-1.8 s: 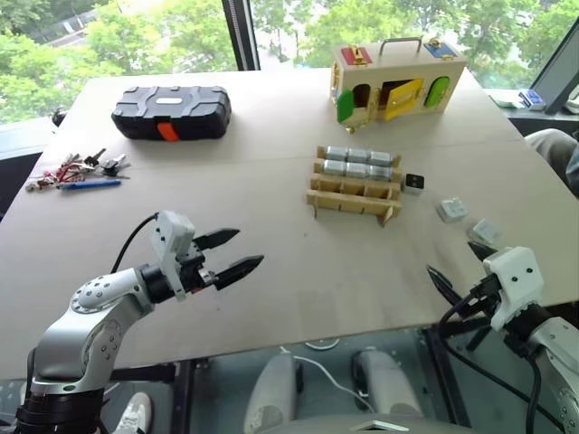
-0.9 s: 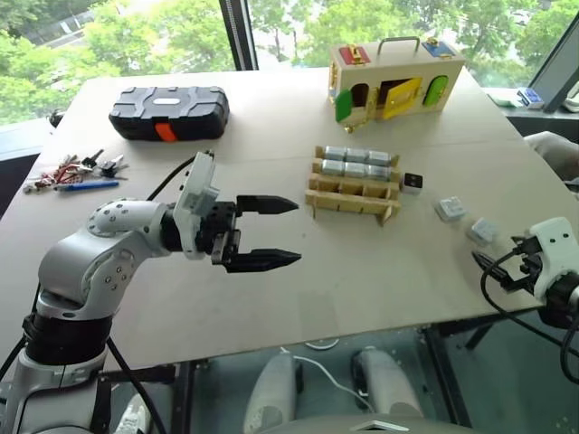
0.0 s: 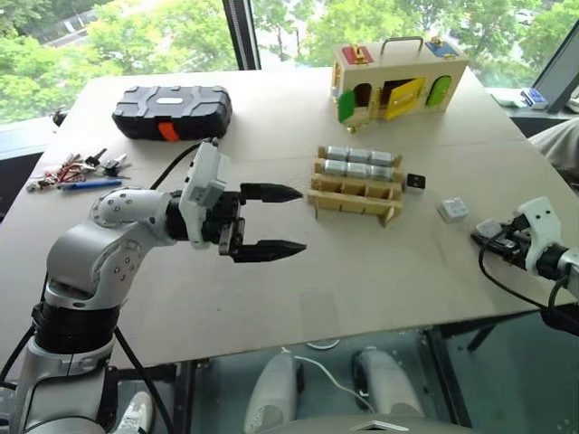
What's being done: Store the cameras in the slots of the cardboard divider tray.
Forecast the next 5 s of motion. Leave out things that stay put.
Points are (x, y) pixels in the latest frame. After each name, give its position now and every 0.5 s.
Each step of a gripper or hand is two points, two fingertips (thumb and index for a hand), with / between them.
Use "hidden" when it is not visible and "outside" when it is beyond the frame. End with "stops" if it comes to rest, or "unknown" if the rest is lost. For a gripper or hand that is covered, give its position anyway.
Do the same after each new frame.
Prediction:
small silver cube camera: (489, 231) (386, 191) (361, 175) (358, 161) (352, 161) (344, 174) (337, 177) (335, 183) (331, 185) stops
left gripper: (303, 195)/(307, 247) (355, 196)/(366, 203) (358, 179)/(365, 184) (355, 159)/(361, 170) (349, 155)/(354, 171) (340, 167)/(345, 184) (333, 168)/(337, 185) (336, 164)/(337, 190) (317, 169)/(322, 200) (303, 187)/(309, 224) (295, 194)/(302, 234)
right gripper: (470, 235)/(499, 224) (373, 203)/(385, 171) (347, 193)/(357, 157) (405, 204)/(434, 164) (439, 215)/(478, 170) (435, 224)/(472, 178) (429, 227)/(467, 184) (430, 227)/(470, 185) (432, 220)/(471, 192) (437, 210)/(468, 199) (438, 210)/(463, 198)
person's hand: outside (546, 147)/(538, 157) (555, 94)/(560, 86) outside outside (539, 85)/(549, 83) outside outside (556, 151)/(548, 157) (561, 157)/(553, 164) outside

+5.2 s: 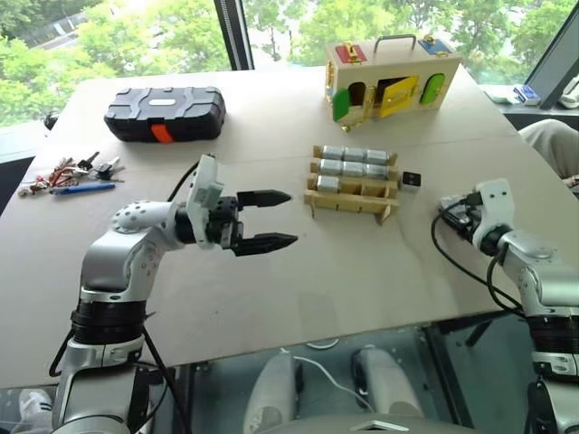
small silver cube camera: (451, 207) (423, 198) (394, 188) (377, 173) (365, 177) (358, 180) (357, 187) (349, 187) (353, 186) (348, 186) (345, 186)
left gripper: (291, 197)/(299, 238) (321, 189)/(328, 216) (351, 180)/(358, 193) (371, 167)/(377, 172) (363, 168)/(368, 181) (359, 169)/(361, 187) (362, 167)/(358, 197) (327, 118)/(337, 156) (285, 176)/(298, 208) (262, 188)/(276, 222) (253, 194)/(270, 229)
right gripper: (439, 210)/(461, 198) (407, 209)/(434, 183) (375, 208)/(406, 167) (386, 217)/(420, 175) (425, 227)/(463, 184) (447, 235)/(487, 189) (441, 238)/(479, 193) (428, 203)/(464, 173) (408, 191)/(434, 167) (398, 187)/(423, 164) (392, 192)/(416, 170)

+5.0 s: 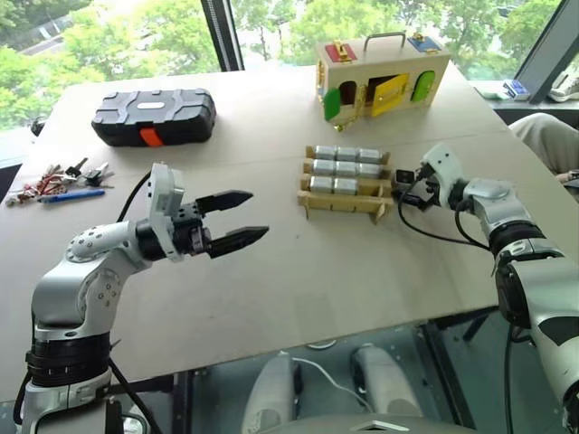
black-faced silver cube camera: (404, 180) (400, 181) (394, 183) (394, 183) (394, 183) (391, 178) (387, 174) (384, 171) (387, 170) (399, 167) (381, 181)
left gripper: (253, 194)/(270, 229) (252, 193)/(269, 227) (252, 193)/(270, 227) (254, 193)/(271, 228) (256, 198)/(274, 231) (283, 192)/(298, 221) (326, 182)/(338, 201) (369, 173)/(377, 181) (384, 161)/(393, 171) (399, 151)/(408, 166) (384, 166)/(389, 185)
right gripper: (392, 192)/(416, 170) (389, 193)/(410, 170) (387, 189)/(405, 179) (387, 196)/(408, 175) (385, 191)/(406, 175) (382, 186)/(403, 171) (378, 186)/(400, 165) (375, 186)/(397, 159) (406, 197)/(435, 165) (465, 214)/(507, 175) (459, 211)/(499, 167)

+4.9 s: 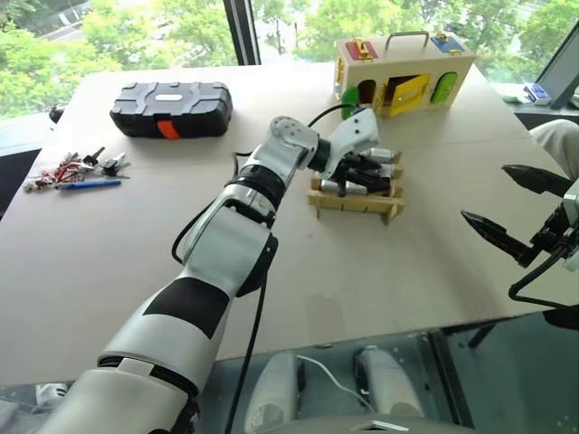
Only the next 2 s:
left gripper: (382, 166)/(387, 185) (391, 163)/(395, 182) (388, 173)/(391, 192) (365, 114)/(378, 139) (283, 181)/(303, 204)
right gripper: (460, 211)/(501, 167) (451, 212)/(491, 166) (452, 219)/(493, 177) (458, 225)/(502, 190) (462, 243)/(502, 210)

